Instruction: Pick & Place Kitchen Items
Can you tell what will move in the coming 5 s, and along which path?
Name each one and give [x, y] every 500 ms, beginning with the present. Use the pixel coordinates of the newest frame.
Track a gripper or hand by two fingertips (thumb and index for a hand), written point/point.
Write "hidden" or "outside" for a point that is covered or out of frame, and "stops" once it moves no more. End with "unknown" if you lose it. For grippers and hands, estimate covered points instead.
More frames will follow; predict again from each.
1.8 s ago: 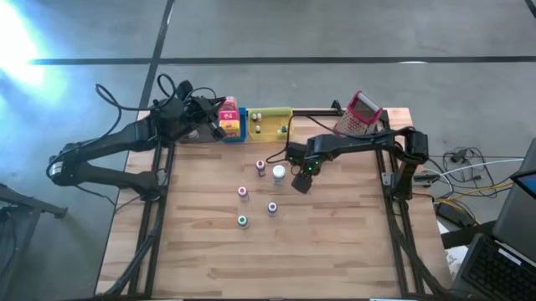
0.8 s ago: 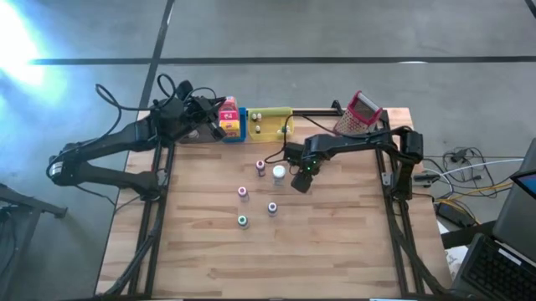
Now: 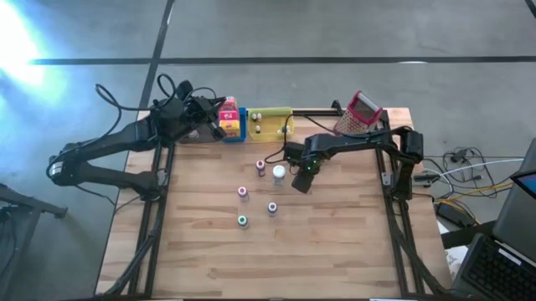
small white-capped bottle: hidden [291, 157] hidden hidden hidden hidden hidden hidden hidden hidden [286, 126]
hand on the right: outside outside outside [297, 296]/[332, 284] [289, 281]/[322, 269] [282, 279]/[319, 270] [282, 281]/[320, 270] [283, 283]/[320, 268] [283, 285]/[318, 267] outside outside
robot's right gripper: [304, 179]/[306, 176] [303, 175]/[304, 173] [293, 133]/[295, 131] [296, 113]/[296, 110] [287, 108]/[288, 106] [285, 118]/[286, 117] [286, 123]/[286, 121] [287, 123]/[287, 122] [286, 125]/[286, 121] [286, 122]/[286, 117] [297, 125]/[299, 120]

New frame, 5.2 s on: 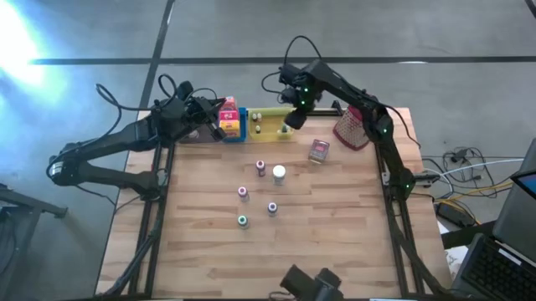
spice jar with red lid: [318, 151] [318, 151] [318, 151] [318, 151] [318, 151] [318, 151] [318, 151] [318, 151] [312, 147] [306, 157] [301, 169]
robot's right gripper: [297, 125]/[300, 121] [305, 133]/[317, 131] [311, 141]/[329, 148] [309, 141]/[328, 149] [311, 138]/[329, 145] [311, 142]/[328, 149] [310, 142]/[328, 149] [311, 143]/[325, 148] [303, 139]/[318, 143] [300, 148]/[315, 151] [298, 168]/[312, 166]

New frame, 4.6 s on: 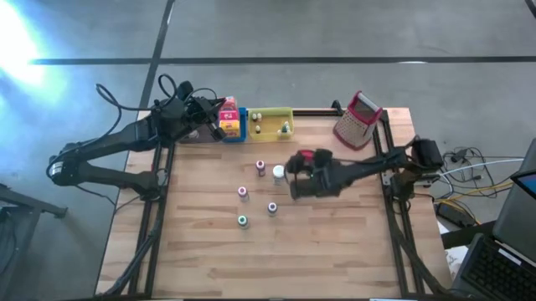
spice jar with red lid: [305, 160] [299, 171] [294, 182] [288, 192] stops
robot's right gripper: [300, 150]/[314, 153] [297, 174]/[311, 171] [287, 190]/[300, 183] [279, 190]/[293, 183] [275, 192]/[289, 183] [274, 193]/[291, 181] [282, 187]/[301, 177] [307, 185]/[321, 171] [320, 168]/[323, 159] [330, 167]/[331, 165] [331, 167]/[331, 167]

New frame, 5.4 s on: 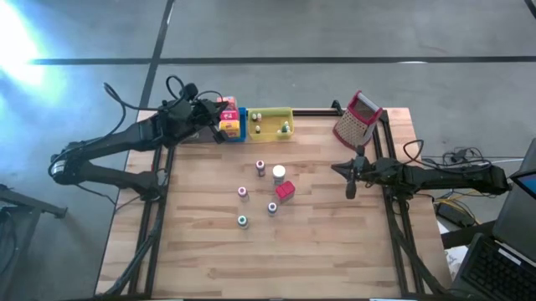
robot's left gripper: [227, 101]/[228, 102] [228, 101]/[229, 102] [231, 104]/[233, 105] [247, 128]/[248, 130] [252, 147]/[252, 149] [254, 145]/[255, 148] [255, 144]/[256, 148] [252, 142]/[256, 151] [250, 138]/[256, 150] [255, 144]/[256, 155] [257, 148]/[258, 150]

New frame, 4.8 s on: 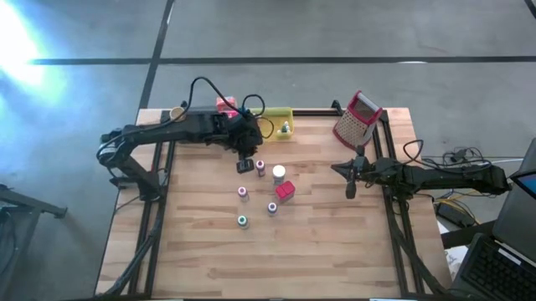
robot's left gripper: [256, 148]/[256, 151] [258, 149]/[258, 152] [255, 142]/[258, 160] [253, 143]/[256, 158] [255, 146]/[257, 155] [258, 153]/[259, 160] [259, 158]/[260, 165] [259, 158]/[260, 168] stops

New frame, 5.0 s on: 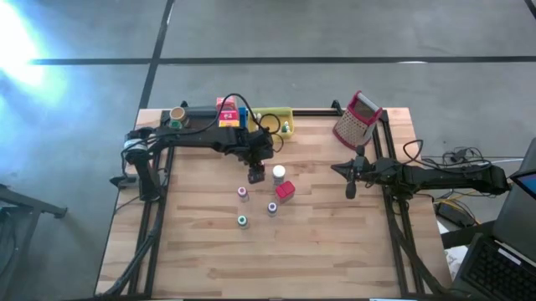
small dark bottle with red-and-white cap: hidden hidden hidden hidden [263, 159] [265, 133] [267, 107] hidden hidden hidden hidden
hand on the left: outside outside outside outside outside outside [255, 298]/[229, 288] [269, 293]/[233, 282] stops
robot's left gripper: [262, 159]/[264, 170] [261, 159]/[262, 167] [260, 160]/[261, 167] [260, 160]/[261, 166] [264, 155]/[265, 161] [269, 127]/[271, 133] [264, 100]/[267, 106] [269, 103]/[271, 108] [269, 108]/[271, 113] [267, 110]/[269, 115] [265, 109]/[268, 116]

